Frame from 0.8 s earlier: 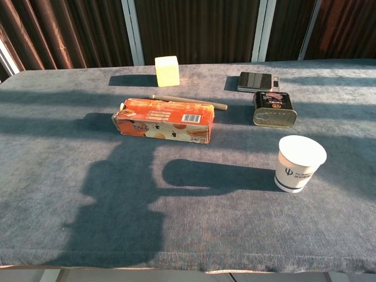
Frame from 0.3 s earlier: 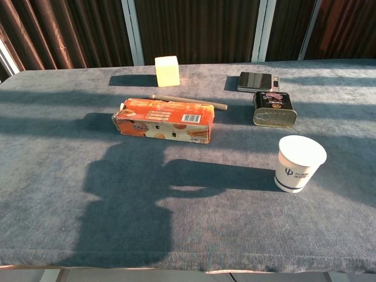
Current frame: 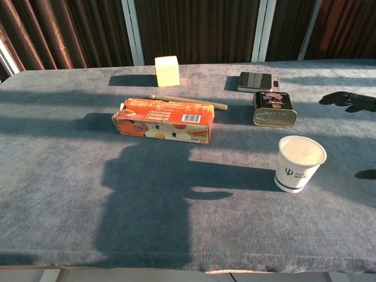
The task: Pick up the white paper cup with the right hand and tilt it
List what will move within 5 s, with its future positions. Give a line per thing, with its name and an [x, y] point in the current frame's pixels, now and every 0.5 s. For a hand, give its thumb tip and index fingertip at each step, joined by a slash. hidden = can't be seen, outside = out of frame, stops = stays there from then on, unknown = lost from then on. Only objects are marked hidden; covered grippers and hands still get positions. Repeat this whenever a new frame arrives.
white paper cup: [298, 163] [300, 163] [306, 153] [325, 140] [333, 152] [320, 157] [321, 157] [323, 158] [327, 139] [328, 131] [318, 142]
right robot hand: [356, 175]/[320, 102] [323, 176]/[301, 127] [309, 169]/[296, 133] [330, 155]/[312, 124] [346, 165]/[316, 140] [341, 172]/[286, 120] [339, 173]/[307, 141] [342, 170]/[319, 141] [348, 144]/[326, 121] [342, 130]/[320, 122] [331, 135]/[308, 131]

